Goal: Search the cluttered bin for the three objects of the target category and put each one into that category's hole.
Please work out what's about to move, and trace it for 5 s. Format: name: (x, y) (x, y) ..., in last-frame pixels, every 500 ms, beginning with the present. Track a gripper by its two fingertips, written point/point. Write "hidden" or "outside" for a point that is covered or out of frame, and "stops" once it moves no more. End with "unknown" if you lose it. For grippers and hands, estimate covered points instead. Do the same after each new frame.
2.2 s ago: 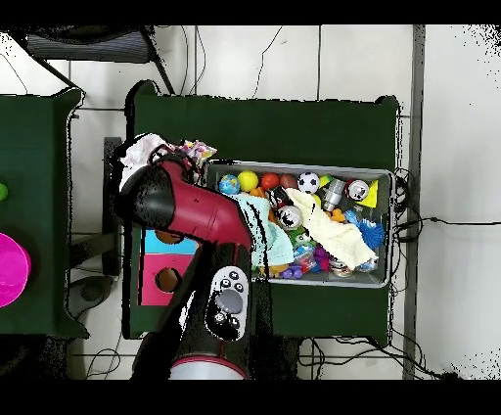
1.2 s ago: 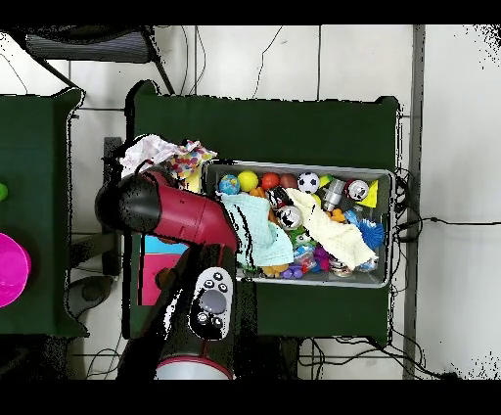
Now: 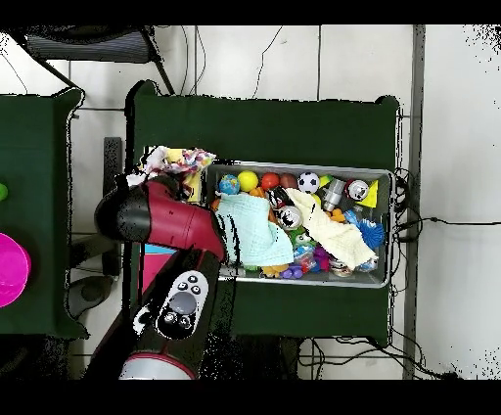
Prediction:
gripper: (182, 177)/(182, 177) (185, 173)/(185, 173) (185, 170)/(185, 170) (183, 169)/(183, 169) (181, 178)/(181, 178) (179, 178)/(179, 178) (178, 175)/(178, 175) (177, 171)/(177, 171) (175, 167)/(175, 167) (170, 174)/(170, 174) (158, 197)/(158, 197)

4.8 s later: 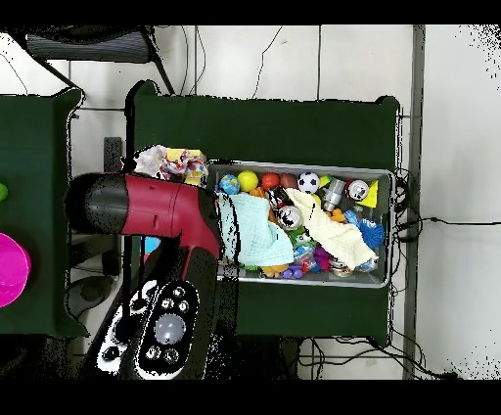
white cloth with colorful dots: (163, 173) (163, 173) (163, 173) (163, 173) (163, 173) (163, 173) (166, 172) (167, 171) (171, 169) (178, 166) (182, 165)
gripper: (164, 187)/(164, 187) (153, 204)/(153, 204) (154, 201)/(154, 201) (153, 196)/(153, 196) (146, 201)/(146, 201) (142, 199)/(142, 199) (149, 180)/(149, 180) (154, 176)/(154, 176) (152, 172)/(152, 172) (163, 161)/(163, 161) (174, 160)/(174, 160)

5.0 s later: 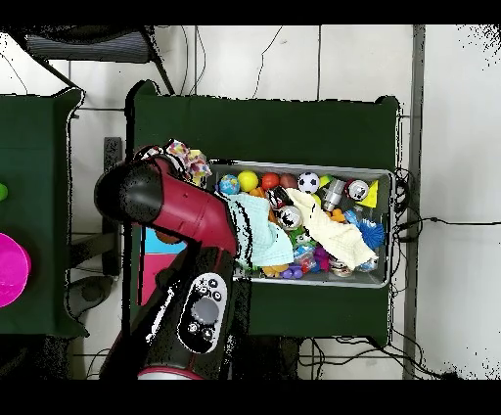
white cloth with colorful dots: (182, 164) (181, 166) (178, 169) (175, 171) (173, 173) hidden hidden hidden hidden hidden hidden
gripper: (173, 160)/(173, 160) (176, 164)/(176, 164) (175, 170)/(175, 170) (176, 174)/(176, 174) (182, 179)/(182, 179) (182, 177)/(182, 177) (174, 184)/(174, 184) (165, 193)/(165, 193) (171, 173)/(171, 173) (188, 136)/(188, 136) (194, 146)/(194, 146)

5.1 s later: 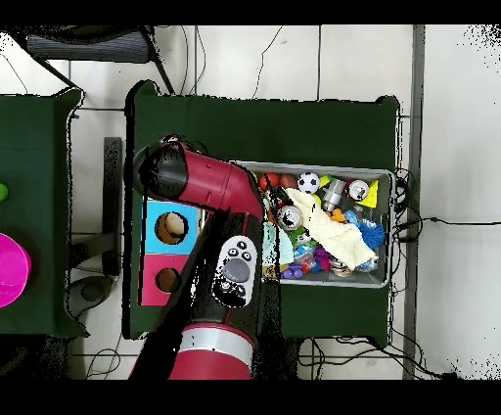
gripper: (193, 150)/(193, 150) (191, 155)/(191, 155) (189, 162)/(189, 162) (184, 178)/(184, 178) (178, 181)/(178, 181) (162, 156)/(162, 156) (158, 156)/(158, 156) (151, 194)/(151, 194) (162, 196)/(162, 196) (163, 189)/(163, 189) (157, 178)/(157, 178)

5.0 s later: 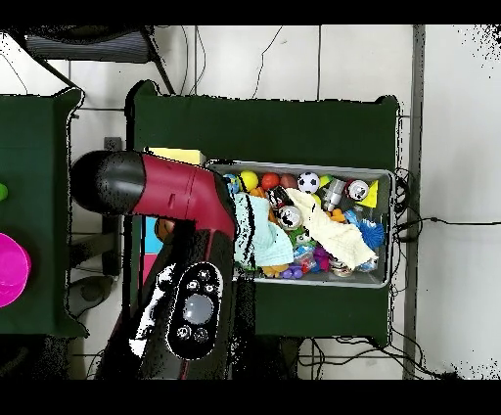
gripper: (157, 180)/(157, 180) (162, 172)/(162, 172) (169, 176)/(169, 176) (172, 171)/(172, 171) (179, 162)/(179, 162) (184, 168)/(184, 168) (182, 174)/(182, 174) (180, 176)/(180, 176) (175, 165)/(175, 165) (177, 155)/(177, 155) (171, 167)/(171, 167)

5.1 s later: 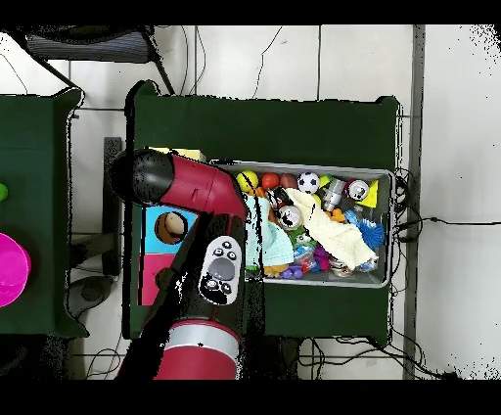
gripper: (169, 180)/(169, 180) (173, 180)/(173, 180) (180, 167)/(180, 167) (183, 174)/(183, 174) (173, 182)/(173, 182) (166, 173)/(166, 173) (197, 168)/(197, 168) (247, 167)/(247, 167) (294, 168)/(308, 180) (319, 170)/(333, 183) (322, 170)/(335, 183)

